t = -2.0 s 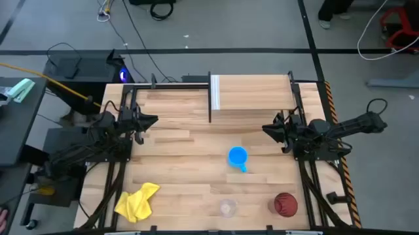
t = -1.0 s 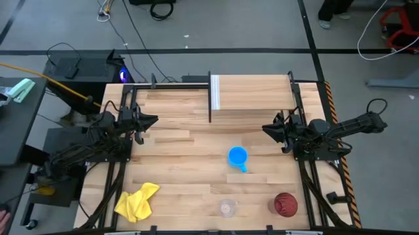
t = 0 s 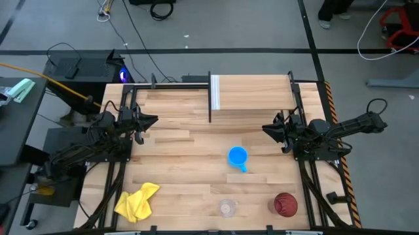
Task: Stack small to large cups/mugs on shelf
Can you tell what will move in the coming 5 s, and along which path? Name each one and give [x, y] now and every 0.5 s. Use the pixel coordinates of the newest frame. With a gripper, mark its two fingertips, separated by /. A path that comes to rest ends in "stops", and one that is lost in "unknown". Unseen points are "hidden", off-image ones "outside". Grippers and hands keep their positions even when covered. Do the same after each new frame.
robot's left gripper: [159, 117]/[159, 119] [159, 116]/[159, 119] [159, 116]/[159, 119] [157, 114]/[157, 116] [144, 103]/[143, 104] [130, 101]/[128, 102] [141, 106]/[139, 108] [173, 126]/[174, 127] [174, 139]/[176, 141] stops
robot's right gripper: [262, 128]/[262, 126] [262, 128]/[262, 126] [262, 128]/[262, 126] [262, 128]/[262, 126] [272, 120]/[271, 118] [295, 110]/[292, 109] [279, 117]/[278, 115] [271, 132]/[272, 131] [260, 147]/[262, 145] [249, 154]/[250, 152] [245, 151]/[247, 149]

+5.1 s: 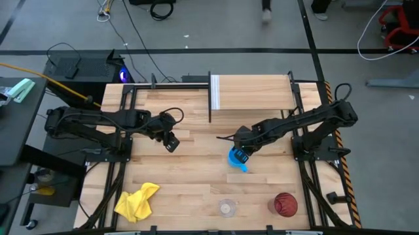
blue mug: [238, 158] [238, 158] [238, 158] [230, 161] [227, 162] [227, 162] [227, 162] [227, 162] [234, 164] [234, 164] [228, 163]
robot's left gripper: [175, 138]/[176, 139] [180, 136]/[181, 137] [183, 136]/[184, 138] [187, 142]/[188, 144] [208, 158]/[209, 160] [215, 154]/[217, 156] [214, 149]/[215, 151] [213, 148]/[216, 153] [220, 148]/[224, 154] [224, 155]/[228, 161] [224, 156]/[228, 161]
robot's right gripper: [244, 150]/[246, 148] [244, 149]/[245, 147] [250, 151]/[251, 149] [239, 157]/[241, 155] [244, 158]/[245, 156] [244, 159]/[246, 157] [247, 159]/[249, 157] [253, 160]/[254, 158] [257, 165]/[258, 163] [253, 167]/[254, 164] [247, 166]/[248, 164]

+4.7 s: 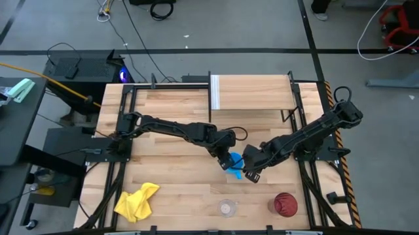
blue mug: [234, 164] [223, 162] [212, 160] [195, 150] [185, 139] [177, 144] [183, 151] [183, 163] [192, 168] [201, 174] [200, 173]
robot's left gripper: [224, 155]/[228, 161] [225, 156]/[228, 159] [216, 155]/[217, 155] [192, 138]/[192, 138] [181, 128]/[181, 128] [172, 136]/[172, 136] [176, 143]/[177, 143] [176, 152]/[176, 152] [185, 156]/[185, 157] [198, 162]/[198, 163] [193, 161]/[194, 163]
robot's right gripper: [250, 167]/[251, 165] [247, 166]/[248, 164] [247, 166]/[248, 164] [248, 166]/[249, 164] [250, 168]/[251, 165] [249, 166]/[250, 164] [248, 163]/[249, 161] [246, 160]/[248, 158] [245, 159]/[246, 157] [246, 161]/[247, 159] [247, 167]/[248, 164]

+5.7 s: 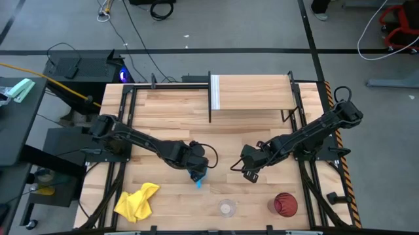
clear plastic cup: [227, 208] [227, 208] [227, 208] [227, 208] [227, 208] [227, 208] [227, 208] [227, 208] [228, 203] [225, 186] [221, 167]
robot's left gripper: [193, 159]/[196, 163] [207, 177]/[209, 182] [214, 191]/[215, 194] [217, 191]/[217, 194] [219, 193]/[219, 197] [219, 197]/[219, 201] [223, 198]/[224, 203] [221, 200]/[222, 204] [223, 197]/[223, 199] [223, 187]/[223, 187] [229, 159]/[229, 159]
robot's right gripper: [247, 167]/[248, 164] [248, 167]/[249, 165] [251, 167]/[252, 165] [258, 171]/[259, 169] [273, 164]/[275, 162] [279, 155]/[281, 153] [279, 155]/[281, 153] [279, 155]/[281, 153] [278, 154]/[280, 152] [277, 153]/[279, 151] [276, 152]/[277, 150]

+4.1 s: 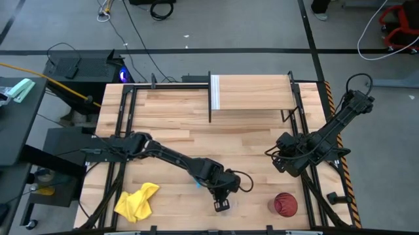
clear plastic cup: [228, 202] [224, 183] [220, 163] [218, 149] stops
robot's left gripper: [223, 196]/[223, 196] [224, 182]/[224, 182] [228, 154]/[228, 154] [222, 144]/[222, 144] [221, 145]/[221, 145] [222, 143]/[221, 144] [226, 127]/[225, 133] [203, 137]/[206, 141] [206, 141]/[210, 143] [206, 149]/[209, 150] [213, 150]/[217, 151]

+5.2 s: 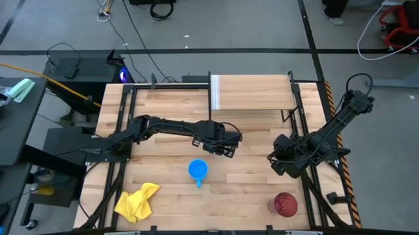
clear plastic cup: [218, 151] [218, 151] [220, 149] [221, 149] [221, 149] [220, 147] [217, 140] [216, 131] [220, 113] [221, 99] [222, 98]
robot's left gripper: [213, 149]/[217, 151] [208, 147]/[212, 148] [211, 145]/[215, 146] [210, 144]/[214, 145] [210, 146]/[213, 147] [212, 144]/[212, 144] [215, 142]/[216, 142] [210, 120]/[210, 121] [212, 99]/[212, 99] [214, 86]/[214, 86] [216, 86]/[216, 86]
robot's right gripper: [273, 155]/[274, 153] [272, 155]/[274, 153] [272, 155]/[274, 153] [272, 155]/[274, 153] [272, 155]/[274, 153] [272, 155]/[274, 153] [272, 155]/[274, 153] [271, 153]/[272, 150] [263, 141]/[265, 139] [249, 124]/[251, 122] [247, 118]/[249, 117]

